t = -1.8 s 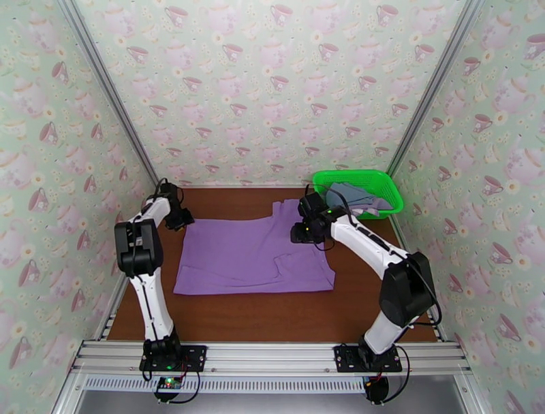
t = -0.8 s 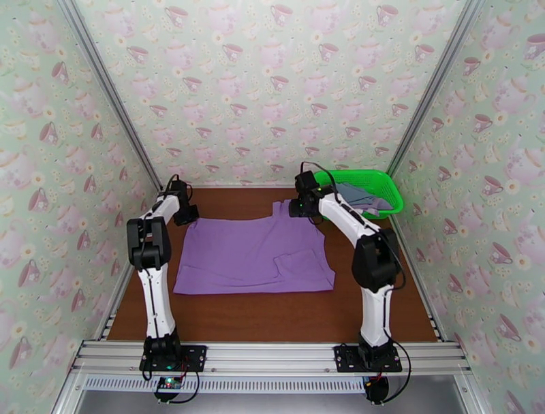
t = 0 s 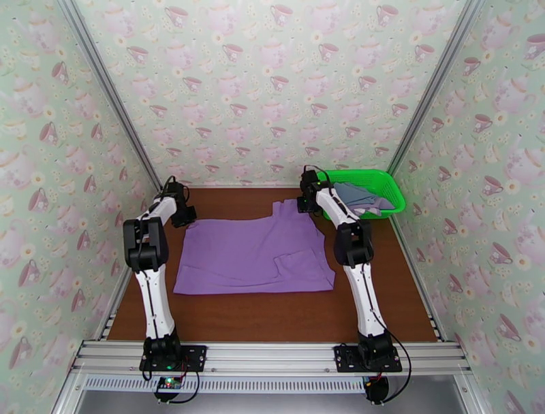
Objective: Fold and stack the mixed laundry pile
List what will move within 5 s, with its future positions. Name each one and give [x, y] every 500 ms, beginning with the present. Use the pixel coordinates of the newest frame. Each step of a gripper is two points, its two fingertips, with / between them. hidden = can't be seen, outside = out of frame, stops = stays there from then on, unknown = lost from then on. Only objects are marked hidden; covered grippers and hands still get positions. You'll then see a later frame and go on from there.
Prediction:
purple T-shirt: [255, 253] [255, 253] [255, 252] [255, 257] [255, 261] [255, 264] stops
left gripper: [192, 221]/[190, 223] [192, 221]/[190, 223] [192, 216]/[190, 219] [191, 227]/[188, 230] [188, 236]/[186, 239] [186, 246]/[183, 248] [188, 241]/[183, 246] [192, 234]/[182, 241] [194, 229]/[182, 238] stops
right gripper: [299, 203]/[300, 211] [300, 206]/[300, 210] [304, 203]/[304, 207] [309, 221]/[309, 225] [312, 234]/[312, 238] [315, 247]/[315, 250] [303, 241]/[304, 246] [289, 231]/[290, 238] [280, 224]/[280, 233] [281, 228]/[282, 233] [282, 233]/[283, 236]

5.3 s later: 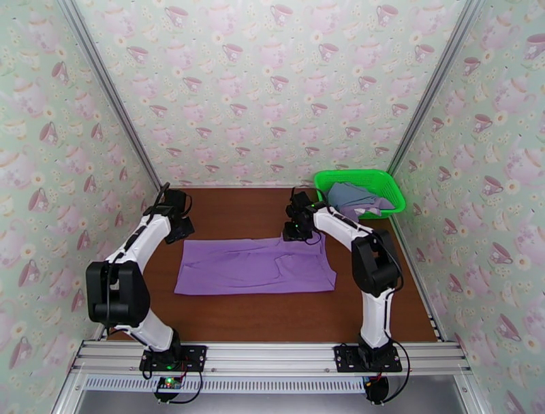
purple T-shirt: [255, 265] [255, 265] [255, 265] [255, 267] [254, 268] [254, 269] [252, 267] [252, 256] [255, 241] stops
left gripper: [194, 230]/[182, 239] [194, 230]/[182, 239] [194, 230]/[182, 239] [195, 232]/[183, 240] [196, 233]/[184, 242] [196, 234]/[184, 243] [196, 233]/[185, 242] [199, 237]/[187, 246] [202, 250]/[189, 259] stops
right gripper: [284, 235]/[285, 239] [282, 233]/[283, 236] [279, 234]/[280, 238] [278, 251]/[280, 254] [277, 268]/[279, 270] [284, 269]/[287, 273] [296, 249]/[300, 253] [294, 230]/[297, 233] [294, 207]/[296, 211] [261, 229]/[267, 240] [205, 295]/[218, 304]

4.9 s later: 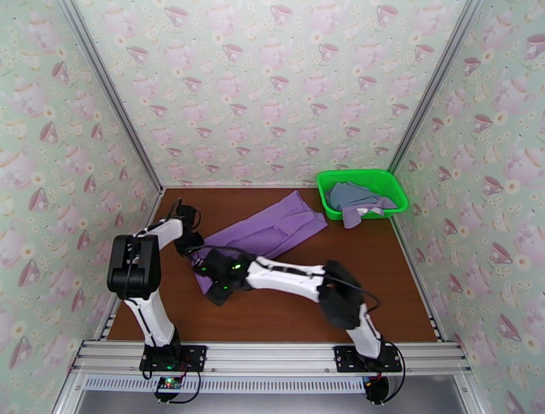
purple T-shirt: [255, 241] [255, 241] [255, 241] [255, 241] [258, 239] [266, 237] [267, 236] [267, 236] [268, 236] [272, 236] [276, 243]
left gripper: [202, 247]/[190, 256] [199, 249]/[194, 254] [198, 247]/[195, 250] [199, 241]/[196, 244] [205, 230]/[203, 233] [237, 221]/[233, 223] [249, 220]/[243, 223] [243, 228]/[232, 231] [237, 235]/[225, 238] [236, 234]/[232, 236] [242, 223]/[239, 224]
right gripper: [207, 296]/[220, 305] [200, 294]/[210, 302] [200, 290]/[208, 297] [207, 286]/[212, 290] [221, 269]/[224, 272] [255, 257]/[258, 260] [261, 254]/[263, 257] [253, 244]/[256, 248] [248, 236]/[252, 240] [261, 240]/[264, 243] [263, 246]/[266, 249]

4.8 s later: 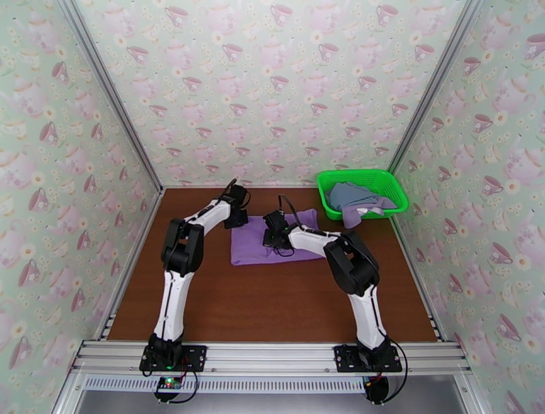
purple T-shirt: [277, 239] [274, 249] [275, 251] [275, 254] [275, 255] [274, 255] [274, 255] [274, 255] [274, 255] [274, 255] [272, 249]
left gripper: [242, 224]/[238, 226] [243, 221]/[239, 222] [242, 221]/[239, 223] [241, 222]/[238, 224] [242, 221]/[238, 223] [247, 210]/[243, 215] [252, 202]/[252, 225] [254, 258]/[263, 289] [258, 287]/[259, 309] [259, 293]/[260, 302] [257, 282]/[258, 285]
right gripper: [265, 244]/[267, 246] [261, 250]/[263, 253] [269, 248]/[271, 250] [277, 245]/[279, 248] [284, 243]/[285, 246] [286, 238]/[290, 244] [299, 229]/[308, 245] [304, 269]/[311, 282] [303, 287]/[307, 299] [301, 291]/[304, 297] [300, 278]/[302, 282]

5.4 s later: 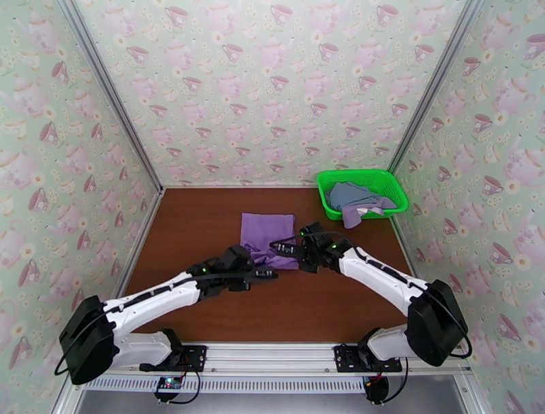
purple T-shirt: [269, 243] [268, 239] [267, 234] [267, 227] [267, 221] [267, 221] [267, 221] [267, 220] [264, 211] [263, 205] [263, 204]
left gripper: [253, 267]/[254, 270] [250, 243]/[251, 246] [249, 225]/[250, 229] [250, 218]/[252, 223] [250, 211]/[253, 217] [244, 195]/[244, 205] [248, 207]/[244, 221] [249, 217]/[248, 226] [247, 208]/[247, 212] [244, 197]/[243, 204] [247, 199]/[246, 209]
right gripper: [299, 263]/[301, 267] [291, 241]/[293, 245] [286, 225]/[288, 229] [285, 216]/[288, 222] [283, 207]/[287, 216] [292, 202]/[294, 214] [288, 221]/[288, 233] [286, 217]/[286, 225] [283, 208]/[283, 213] [280, 199]/[282, 206] [286, 197]/[290, 208]

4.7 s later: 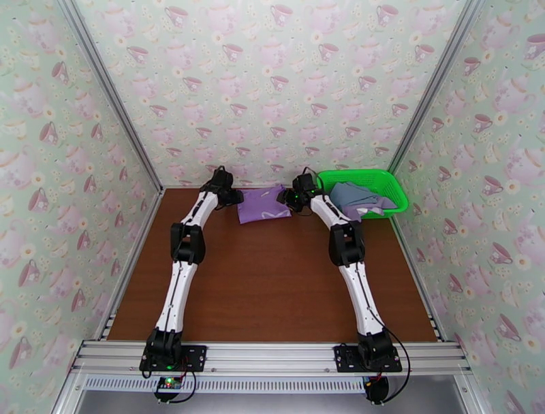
blue garment: [354, 196] [354, 196] [354, 196] [354, 196] [354, 196] [353, 197] [352, 196] [350, 181] [347, 154] [326, 181] [258, 256]
left gripper: [243, 194]/[242, 203] [251, 202]/[249, 213] [257, 211]/[254, 222] [260, 211]/[257, 222] [259, 210]/[257, 221] [267, 206]/[263, 220] [263, 215]/[259, 229] [264, 213]/[260, 228] [259, 214]/[255, 229] [239, 208]/[236, 224] [228, 260]/[225, 276]
right gripper: [278, 196]/[283, 205] [292, 198]/[294, 210] [306, 203]/[307, 218] [326, 204]/[326, 219] [345, 193]/[344, 204] [343, 195]/[343, 203] [346, 193]/[346, 196] [354, 160]/[353, 164] [357, 122]/[355, 127] [316, 138]/[314, 143] [262, 215]/[261, 221]

